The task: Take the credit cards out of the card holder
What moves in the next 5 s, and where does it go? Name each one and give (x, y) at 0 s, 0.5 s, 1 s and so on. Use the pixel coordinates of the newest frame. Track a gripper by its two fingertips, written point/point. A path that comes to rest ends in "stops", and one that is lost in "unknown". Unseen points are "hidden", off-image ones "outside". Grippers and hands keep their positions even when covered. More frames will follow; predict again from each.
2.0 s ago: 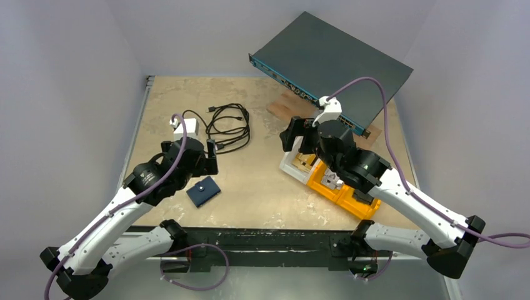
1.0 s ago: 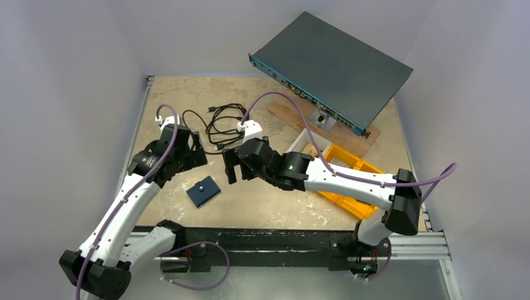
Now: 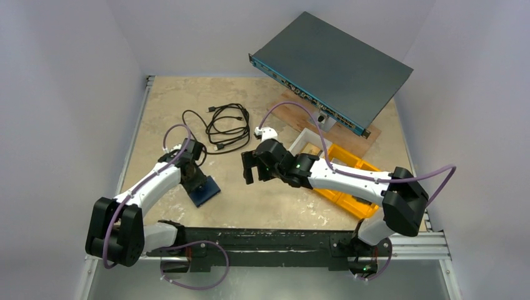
dark blue card holder: (204, 191) (215, 190) (221, 191) (222, 194) (221, 196) (224, 197) (226, 198) (234, 202) (234, 203) stops
robot's left gripper: (197, 188)/(202, 185) (210, 184)/(210, 184) (219, 183)/(219, 183) (219, 187)/(219, 187) (215, 183)/(216, 183) (208, 179)/(208, 179) (212, 196)/(212, 196) (211, 195)/(217, 190) (223, 182)/(238, 181) (234, 195)/(251, 199) (237, 202)/(247, 204)
robot's right gripper: (245, 174)/(267, 168) (241, 180)/(262, 173) (240, 185)/(261, 179) (237, 190)/(258, 183) (231, 195)/(249, 190) (230, 193)/(248, 188) (239, 192)/(253, 189) (245, 184)/(262, 182) (254, 186)/(271, 184) (262, 190)/(278, 189) (265, 195)/(281, 194)

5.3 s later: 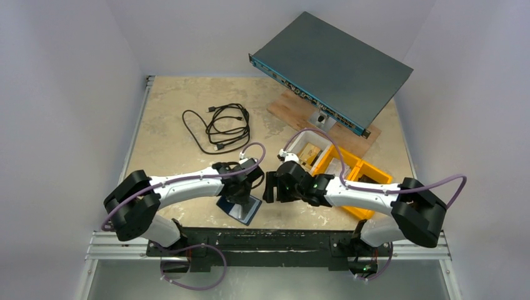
dark blue card holder: (239, 205) (248, 197) stops
robot's left gripper: (243, 203)/(243, 203) (248, 193)/(248, 193) (244, 195)/(244, 195) (239, 188)/(243, 186) (244, 186)/(248, 185) (231, 183)/(235, 181) (235, 193)/(237, 192) (240, 192)/(242, 191) (235, 195)/(237, 193) (241, 198)/(245, 196) (245, 199)/(248, 197)
robot's right gripper: (264, 197)/(280, 195) (258, 193)/(272, 191) (253, 192)/(259, 191) (252, 195)/(256, 194) (244, 197)/(248, 196) (231, 200)/(238, 199) (232, 200)/(235, 200) (239, 199)/(241, 199) (243, 192)/(246, 192) (256, 195)/(259, 195) (255, 196)/(257, 196)

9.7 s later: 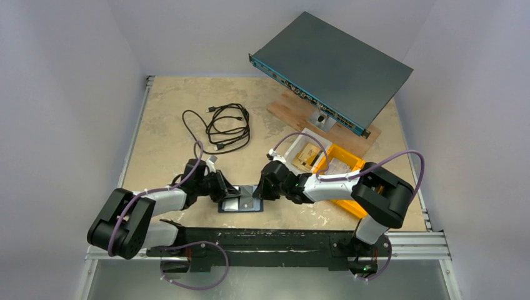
black credit card: (246, 197) (244, 197) (239, 197) (232, 193) (228, 185) (241, 167) (247, 163) (255, 168) (272, 172) hidden hidden
robot's left gripper: (240, 195)/(241, 194) (237, 194)/(237, 194) (233, 194)/(233, 194) (224, 191)/(224, 191) (223, 182)/(223, 182) (235, 163)/(235, 163) (240, 159)/(240, 159) (243, 164)/(243, 164) (239, 176)/(247, 170) (237, 181)/(249, 176) (236, 179)/(249, 175)
robot's right gripper: (255, 196)/(255, 196) (258, 195)/(258, 195) (263, 196)/(263, 196) (265, 196)/(265, 196) (259, 187)/(267, 187) (252, 173)/(262, 173) (250, 168)/(253, 169) (252, 170)/(252, 170) (283, 169)/(283, 169) (330, 185)/(330, 185) (353, 183)/(353, 183)

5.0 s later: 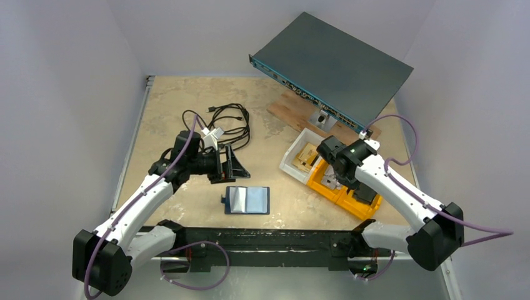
robot's left gripper: (236, 179)/(249, 175) (236, 180)/(249, 175) (236, 180)/(249, 175) (236, 180)/(249, 175) (235, 180)/(249, 175) (235, 183)/(250, 180) (249, 195)/(262, 197) (246, 195)/(257, 197) (254, 194)/(256, 194) (253, 194)/(253, 194) (257, 195)/(257, 195)
robot's right gripper: (354, 183)/(354, 183) (364, 184)/(364, 184) (364, 185)/(367, 187) (356, 182)/(374, 192) (329, 174)/(353, 185) (285, 173)/(306, 178) (279, 175)/(298, 179) (280, 175)/(298, 179) (278, 176)/(295, 179) (268, 185)/(280, 186) (260, 197)/(266, 197)

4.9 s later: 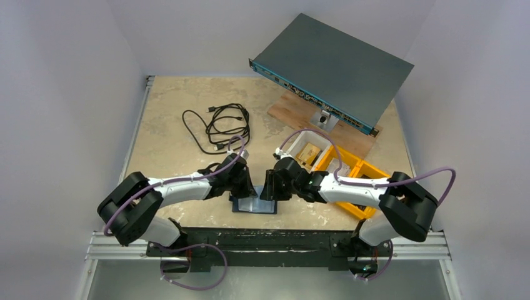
robot's left gripper: (256, 195)/(256, 195) (258, 195)/(258, 195) (258, 195)/(258, 195) (258, 195)/(258, 195) (258, 196)/(258, 196) (250, 198)/(254, 198) (238, 199)/(238, 199) (239, 200)/(239, 200) (235, 199)/(235, 199) stops
robot's right gripper: (261, 197)/(268, 197) (259, 196)/(268, 196) (260, 194)/(269, 195) (261, 194)/(270, 195) (257, 198)/(263, 198) (260, 201)/(262, 201) (259, 200)/(263, 201) (247, 197)/(255, 198) (243, 198)/(253, 199) (235, 200)/(246, 201) (233, 198)/(246, 199)

